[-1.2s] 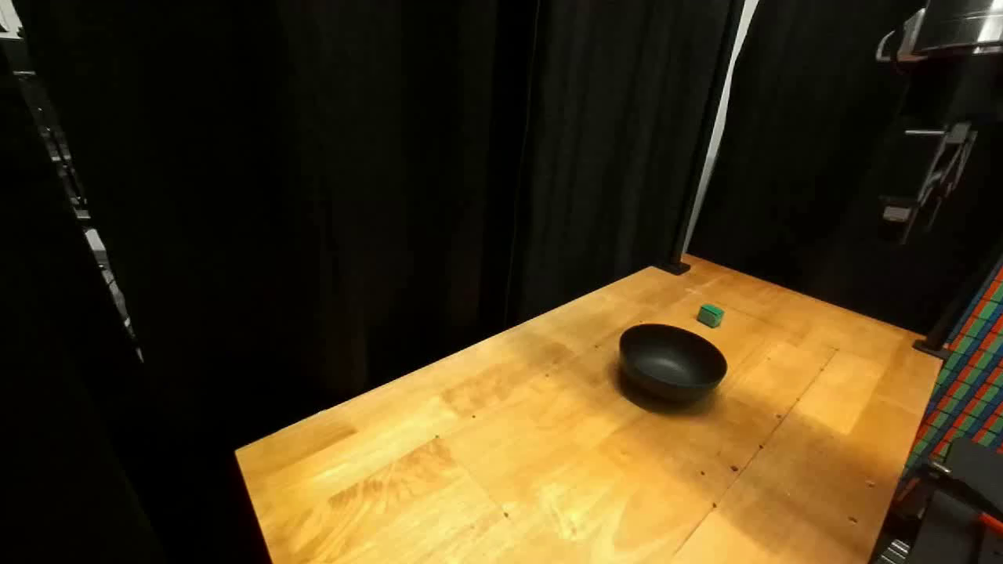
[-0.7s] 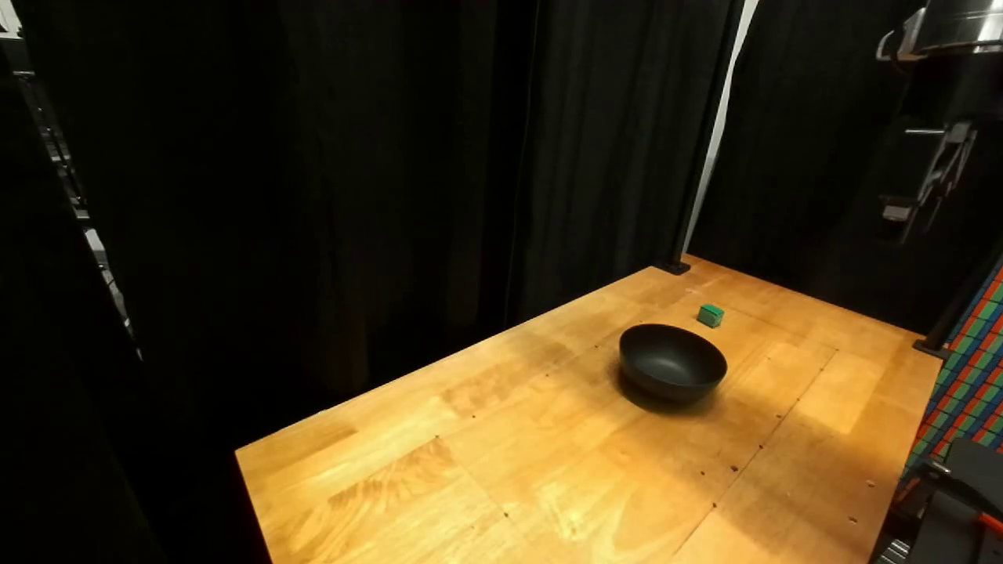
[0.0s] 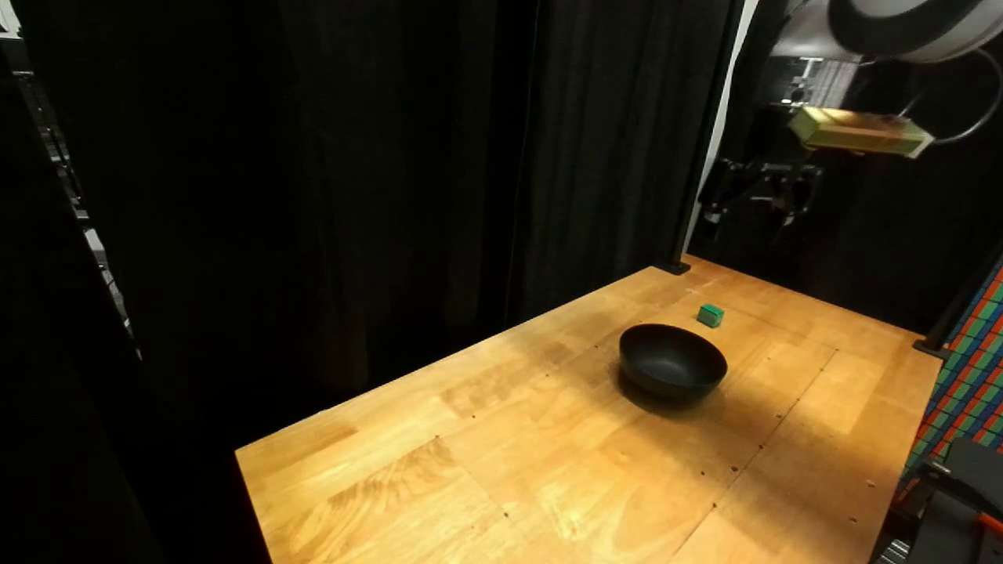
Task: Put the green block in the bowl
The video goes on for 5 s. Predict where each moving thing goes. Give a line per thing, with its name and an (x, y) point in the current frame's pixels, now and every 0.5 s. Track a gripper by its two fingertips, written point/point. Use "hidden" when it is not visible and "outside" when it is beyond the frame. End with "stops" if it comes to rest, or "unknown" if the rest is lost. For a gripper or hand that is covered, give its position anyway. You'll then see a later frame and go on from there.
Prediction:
green block: (710, 315) (710, 315) (710, 315) (710, 315) (710, 315) (714, 314) (704, 287) (690, 265) (686, 271) (688, 319) (693, 373)
gripper: (767, 240)/(713, 240) (741, 265)/(693, 269) (755, 278)/(717, 286) (736, 302)/(706, 310) (735, 310)/(705, 318) (729, 322)/(714, 327) (722, 307)/(711, 309) (691, 259)/(681, 259) (698, 274)/(687, 274) (699, 313)/(687, 313) (725, 342)/(698, 343)

